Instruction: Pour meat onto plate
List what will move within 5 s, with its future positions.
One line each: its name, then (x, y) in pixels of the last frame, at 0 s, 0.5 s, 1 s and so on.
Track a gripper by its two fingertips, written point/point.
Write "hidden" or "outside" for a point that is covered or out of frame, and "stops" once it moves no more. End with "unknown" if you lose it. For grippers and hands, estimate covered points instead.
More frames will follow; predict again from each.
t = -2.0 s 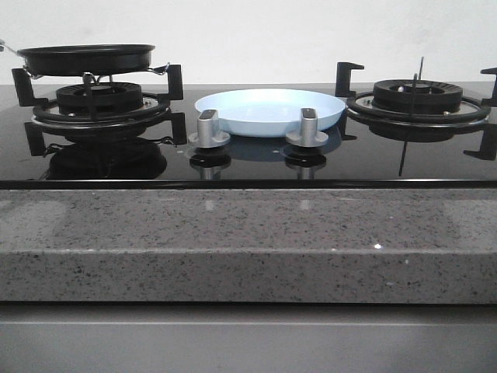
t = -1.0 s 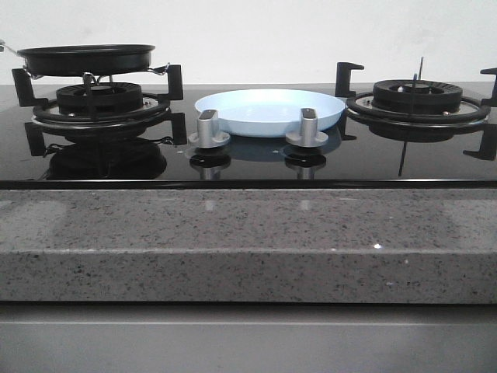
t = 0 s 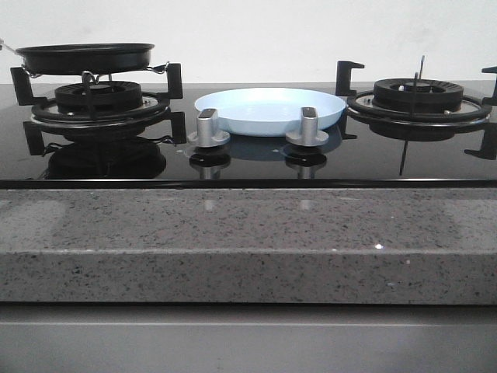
light blue plate: (270, 111) (270, 111) (270, 111) (270, 111) (270, 111) (270, 111) (270, 111) (270, 111) (271, 105) (273, 76) (275, 49)
robot's right gripper: outside outside outside outside outside (332, 41)/(378, 50) (316, 63)/(337, 65) (321, 100)/(340, 102) (326, 98)/(328, 98) (329, 53)/(331, 54) (341, 23)/(343, 24)

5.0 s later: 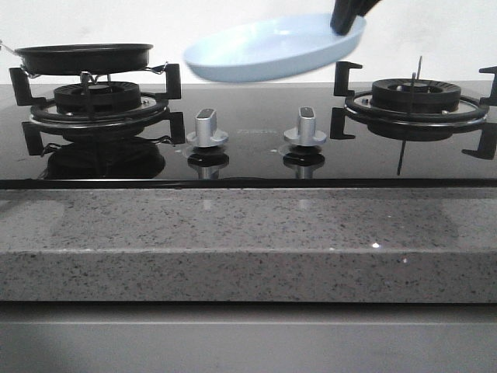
light blue plate: (275, 48) (258, 101) stops
black frying pan: (85, 60) (85, 60) (85, 60) (85, 60) (85, 60) (85, 60) (87, 57) (96, 20) hidden (231, 2) (231, 11)
robot's right gripper: (341, 22)/(343, 23) (337, 70)/(339, 71) stops

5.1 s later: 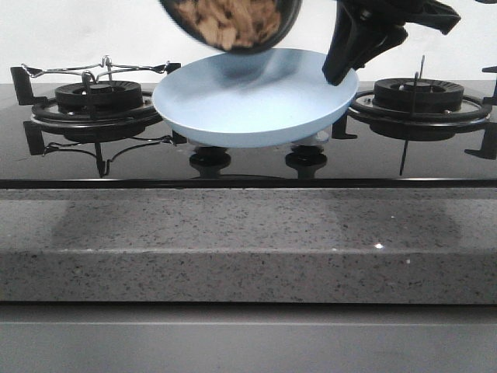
black frying pan: (231, 14) (223, 14) (229, 15) hidden hidden (97, 31) (97, 56) stops
brown meat pieces: (230, 19) (227, 69) (227, 97) (228, 103) stops
robot's left gripper: outside outside outside outside outside outside outside outside outside/(2, 12) outside outside

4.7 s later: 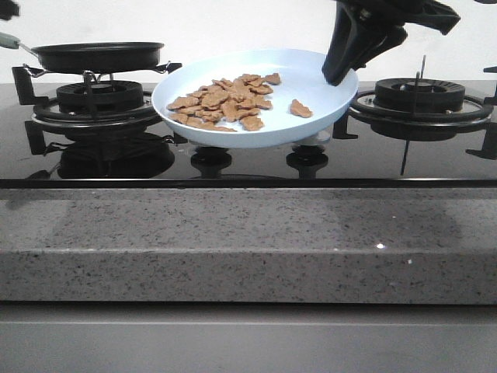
light blue plate: (256, 98) (256, 98) (256, 98) (256, 98) (255, 97) (264, 39) (263, 104) (262, 112) stops
brown meat pieces: (228, 103) (228, 103) (228, 103) (228, 103) (228, 102) (239, 39) (243, 105) (244, 111) stops
robot's right gripper: (336, 67)/(338, 68) (336, 67)/(338, 68) (336, 67)/(338, 68) (336, 67)/(338, 68) (335, 66)/(338, 67) (339, 24)/(341, 25) (329, 90)/(331, 90) (333, 79)/(346, 84) (349, 35)/(349, 35) outside outside

